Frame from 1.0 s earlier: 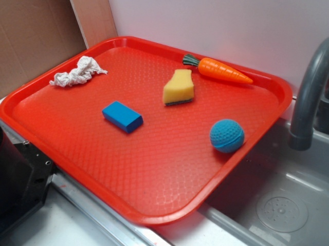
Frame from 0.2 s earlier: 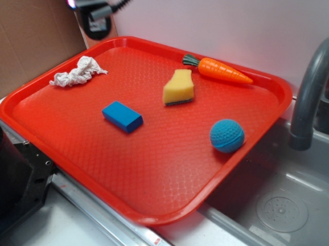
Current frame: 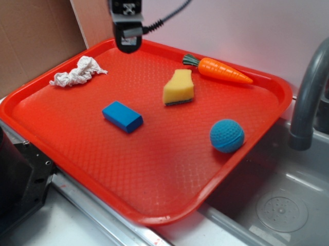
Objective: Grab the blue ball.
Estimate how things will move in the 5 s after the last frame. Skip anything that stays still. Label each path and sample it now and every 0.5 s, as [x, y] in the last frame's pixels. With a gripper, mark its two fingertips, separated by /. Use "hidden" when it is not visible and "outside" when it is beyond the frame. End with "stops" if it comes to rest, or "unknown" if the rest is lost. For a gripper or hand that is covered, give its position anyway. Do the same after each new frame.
blue ball: [227, 136] [227, 136] [227, 136] [227, 136] [227, 136] [227, 136] [227, 135] [227, 135] [207, 103] [116, 50] [54, 27]
robot's right gripper: [130, 22]/[135, 48] [178, 23]/[167, 57] [189, 26]/[174, 58] [221, 40]/[184, 68] [239, 87]/[204, 110] [233, 112]/[201, 140] [243, 122]/[213, 149] [245, 135]/[221, 156] [222, 106]/[205, 123] [118, 38]/[111, 55] [56, 31]/[63, 43]

